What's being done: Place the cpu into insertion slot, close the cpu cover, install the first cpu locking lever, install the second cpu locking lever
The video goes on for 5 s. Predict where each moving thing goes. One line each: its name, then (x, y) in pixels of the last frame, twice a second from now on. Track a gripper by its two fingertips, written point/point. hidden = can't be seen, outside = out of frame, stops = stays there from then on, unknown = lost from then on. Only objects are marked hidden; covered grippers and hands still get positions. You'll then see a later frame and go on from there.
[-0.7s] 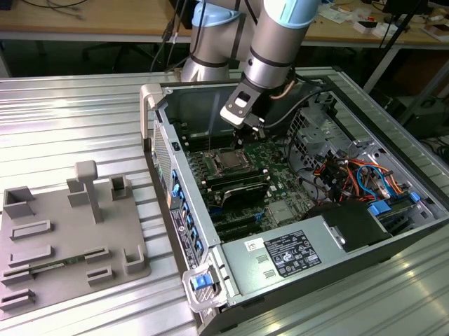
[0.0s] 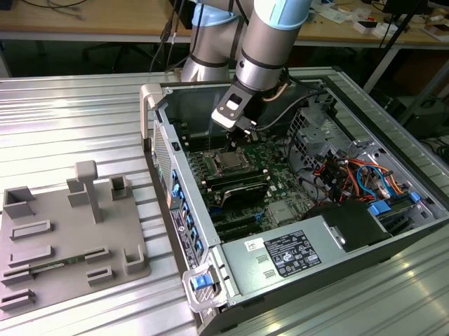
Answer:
gripper: (232, 147)/(232, 147) (227, 150)/(227, 150) (225, 153)/(224, 153) (224, 156)/(224, 155) (223, 156)/(223, 156) (224, 155)/(223, 155) (226, 154)/(226, 154) (231, 153)/(231, 153) stops

